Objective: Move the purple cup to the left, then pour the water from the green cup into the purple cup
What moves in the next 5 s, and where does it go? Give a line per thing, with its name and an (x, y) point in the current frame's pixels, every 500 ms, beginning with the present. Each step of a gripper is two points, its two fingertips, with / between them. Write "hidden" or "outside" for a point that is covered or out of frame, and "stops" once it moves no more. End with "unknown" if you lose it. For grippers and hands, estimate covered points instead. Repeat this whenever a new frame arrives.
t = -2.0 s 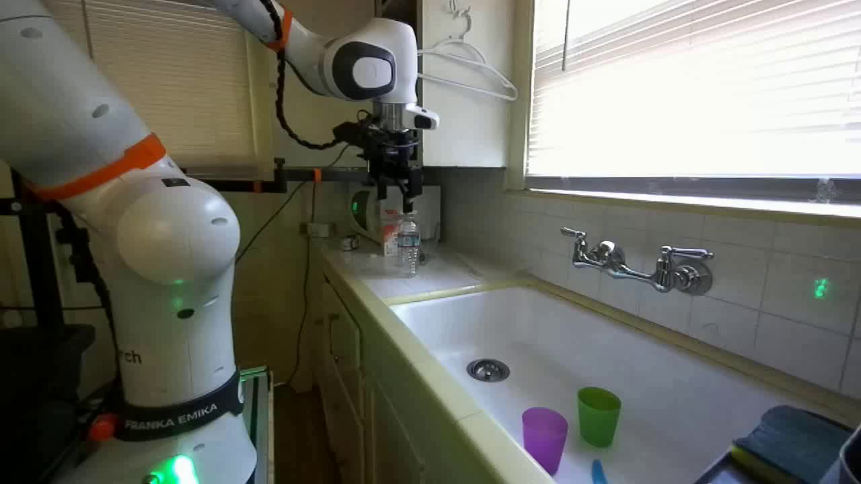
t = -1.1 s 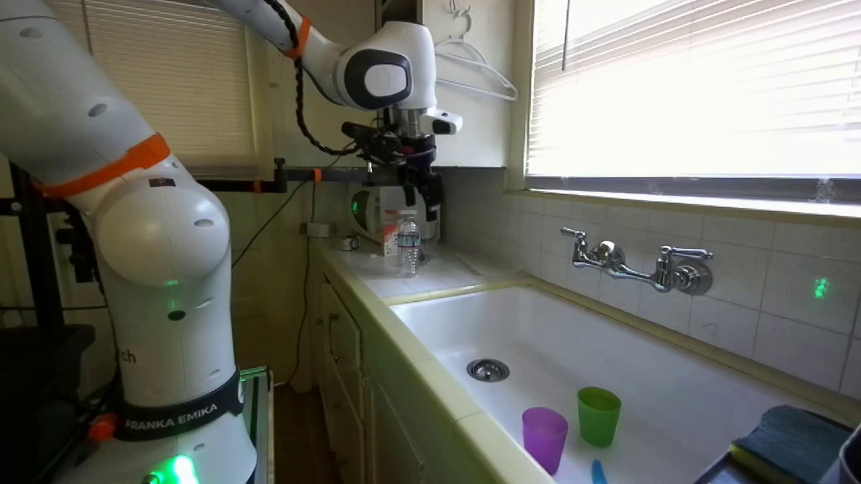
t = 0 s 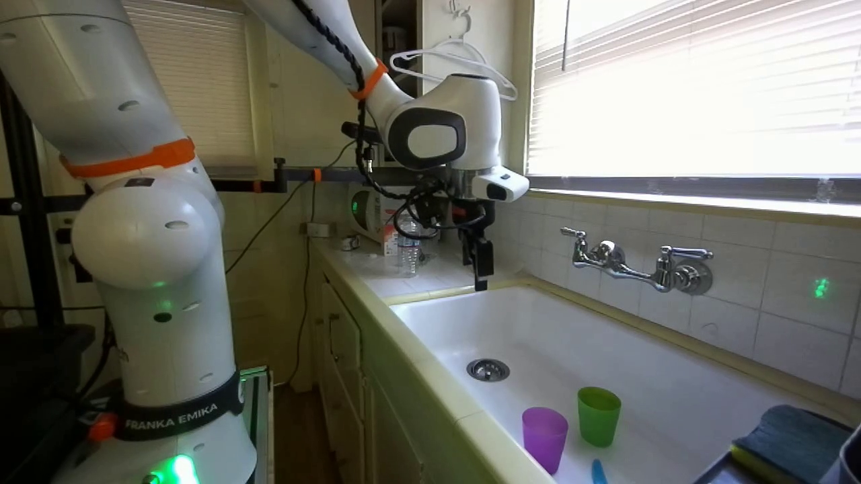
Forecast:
purple plastic cup: (545, 440) (545, 440) (545, 440) (545, 440) (545, 440) (549, 429) (552, 418) (547, 406) stops
gripper: (480, 289)/(468, 266) (497, 327)/(489, 302) (512, 372)/(505, 343) (536, 398)/(525, 368) (542, 415)/(529, 387) (540, 419)/(535, 408) (545, 396)/(544, 394) (539, 385)/(537, 384) (542, 392)/(531, 377) (542, 387)/(523, 361) (542, 361)/(524, 336)

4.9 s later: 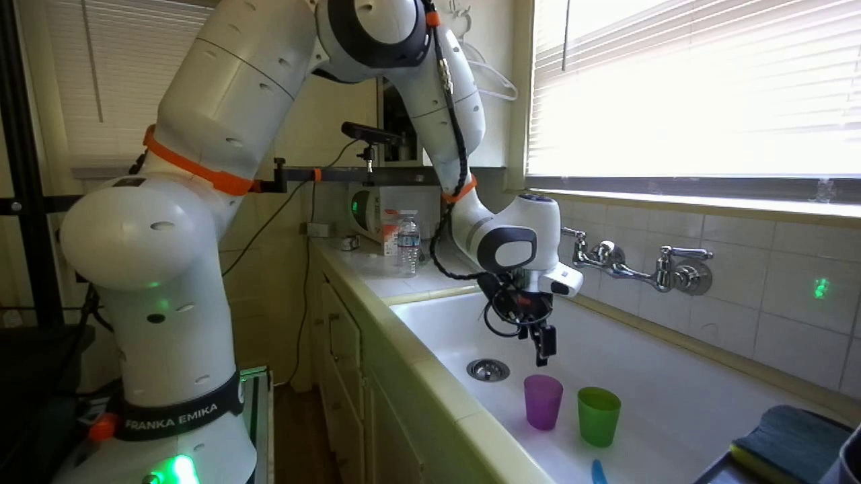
gripper: (541, 363)/(523, 338) (573, 368)/(553, 341) (577, 368)/(556, 341) (594, 375)/(565, 351) (620, 391)/(581, 368) (635, 411)/(591, 387) (643, 418)/(600, 394) (640, 424)/(613, 407) (637, 430)/(612, 414) (625, 423)/(617, 417) (621, 416)/(618, 415)

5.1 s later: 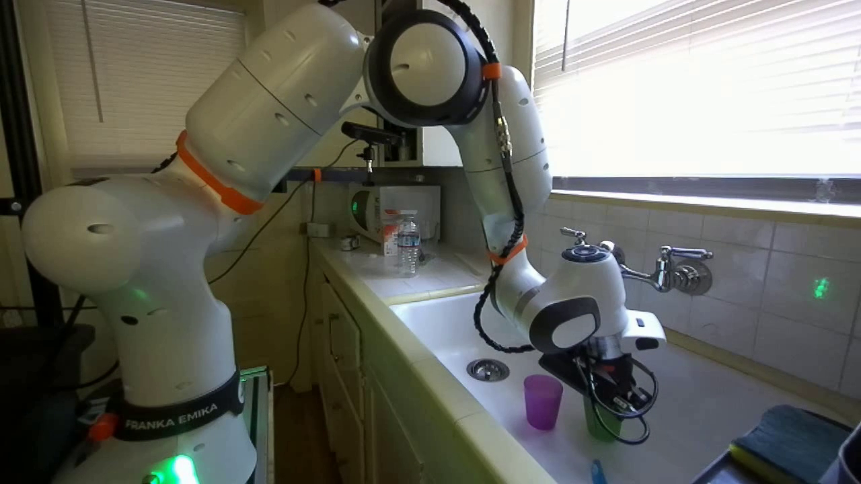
gripper: (620, 416)/(617, 414) (619, 411)/(616, 410) (625, 418)/(609, 408) (639, 411)/(602, 390) (637, 416)/(602, 397) (625, 412)/(616, 408) (620, 410)/(618, 408) (619, 407)/(617, 406) (614, 402)/(612, 401) (614, 400)/(613, 399) (612, 393)/(610, 392)

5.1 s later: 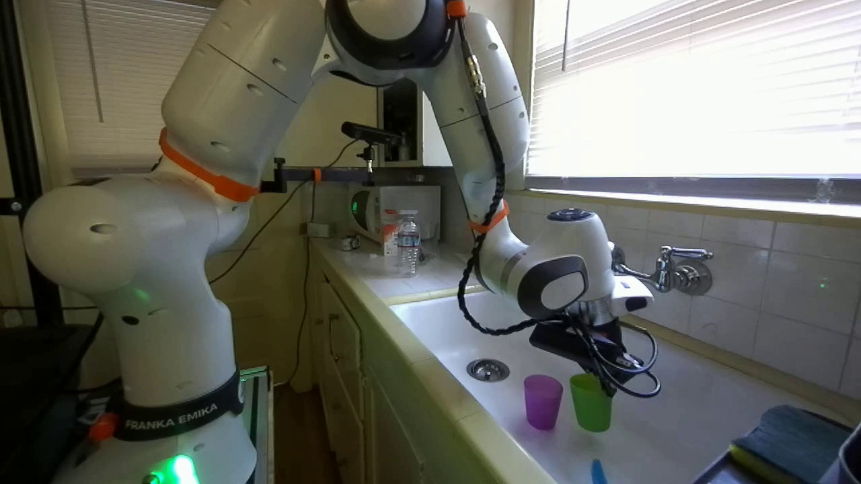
green plastic cup: (592, 401) (587, 401) (582, 402) (577, 403) (573, 403) (569, 399) (566, 399) (561, 391) (565, 375) (570, 367) (562, 368)
gripper: (610, 392)/(608, 391) (603, 387)/(601, 387) (600, 385)/(598, 385) (595, 382)/(593, 382) (591, 382)/(589, 382) (587, 378)/(585, 378) (586, 378)/(584, 378) (579, 370)/(577, 370) (581, 354)/(579, 354) (588, 343)/(586, 343) (577, 347)/(575, 347)

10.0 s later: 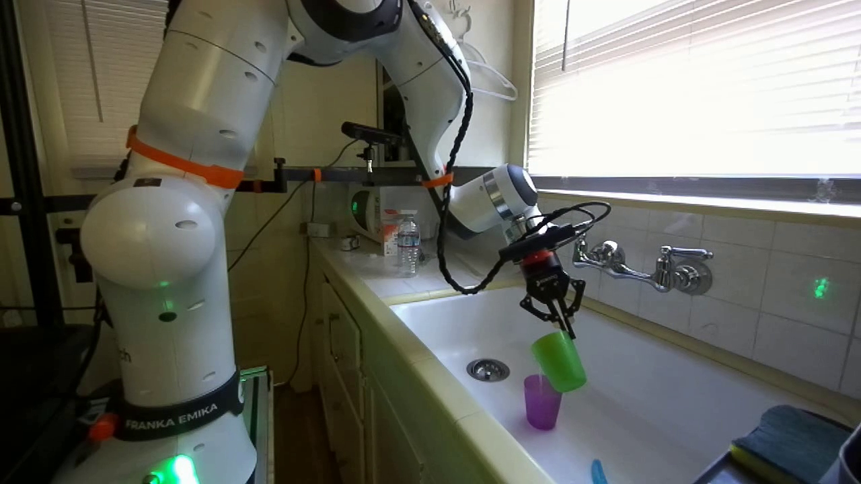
green plastic cup: (560, 362) (561, 358) (560, 359) (560, 361) (559, 363) (558, 366) (557, 369) (556, 373) (554, 377) stops
gripper: (573, 337)/(571, 338) (575, 334)/(573, 335) (573, 335)/(571, 336) (571, 338)/(569, 339) (576, 338)/(574, 339) (574, 342)/(572, 342) (573, 347)/(571, 347) (574, 351)/(572, 351) (571, 355)/(569, 355) (572, 358)/(570, 358) (575, 364)/(573, 364)

